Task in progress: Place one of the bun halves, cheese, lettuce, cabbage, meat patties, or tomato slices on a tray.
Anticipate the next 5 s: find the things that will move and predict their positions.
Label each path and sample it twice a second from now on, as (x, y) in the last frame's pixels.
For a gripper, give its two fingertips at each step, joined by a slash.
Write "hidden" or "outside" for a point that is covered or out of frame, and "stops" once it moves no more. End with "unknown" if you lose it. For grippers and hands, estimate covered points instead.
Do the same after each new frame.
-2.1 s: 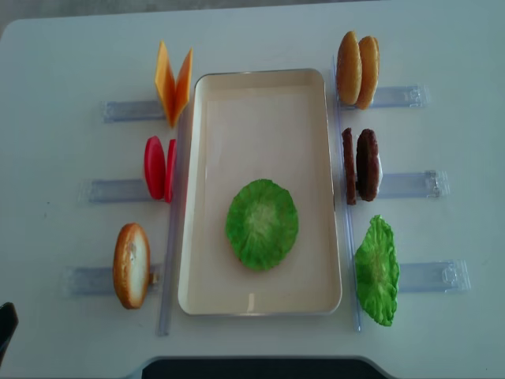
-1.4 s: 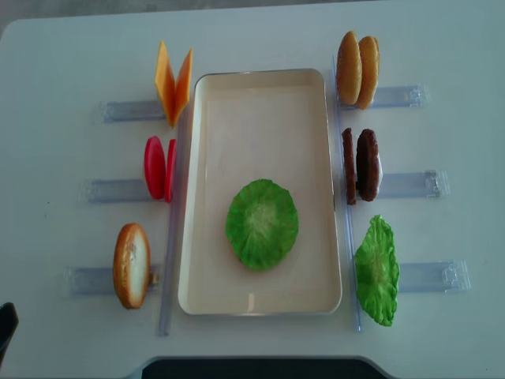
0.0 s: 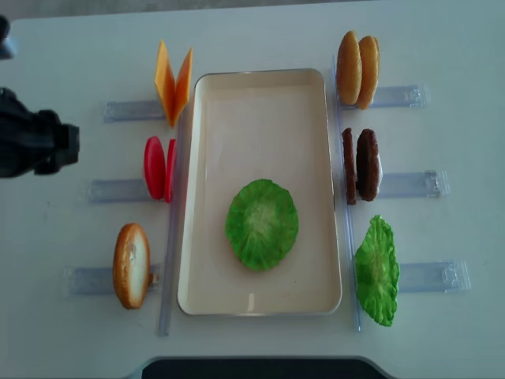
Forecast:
red tomato slice: (170, 171) (170, 171) (170, 171) (170, 171) (170, 171) (170, 171) (170, 171) (169, 171) (168, 164) (159, 150) (136, 165)
black robot gripper: (77, 144)/(60, 160) (104, 121)/(87, 129) (136, 133)/(114, 136) (174, 145)/(154, 147) (180, 157)/(158, 159) (182, 165)/(162, 165) (179, 169)/(162, 169) (173, 170)/(165, 170) (169, 162)/(164, 163) (159, 147)/(154, 148) (138, 165)/(133, 166)

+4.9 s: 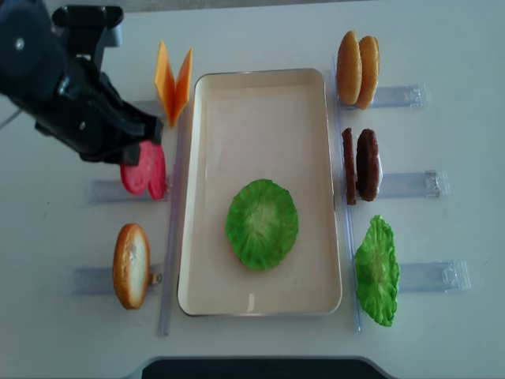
red tomato slice: (137, 156) (140, 190) (243, 174) (250, 165) (253, 185) (256, 204) (257, 212) (256, 212) stops
black robot gripper: (138, 156)/(133, 156) (142, 194)/(136, 196) (238, 178)/(234, 180) (243, 170)/(240, 174) (246, 188)/(243, 192) (249, 207)/(246, 210) (250, 214)/(247, 217) stops

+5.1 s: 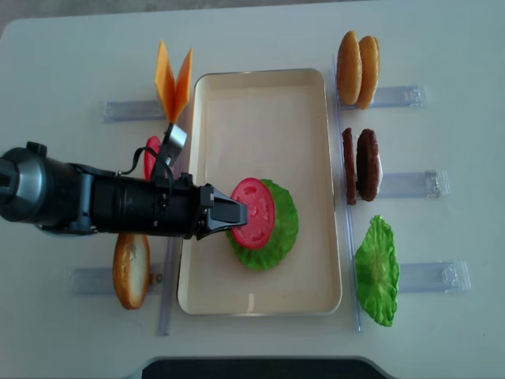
red tomato slice: (252, 214) (257, 217) (262, 220) (261, 224) (259, 226) stops
black robot gripper: (247, 215)/(244, 218) (252, 218)/(249, 221) (256, 221)/(253, 224) (261, 224)/(254, 231) (257, 222)/(245, 235) (241, 221)/(229, 233) (177, 203)/(160, 206) (116, 186)/(96, 185) (75, 175)/(54, 177) (32, 195)/(12, 201) (24, 279)/(6, 287)

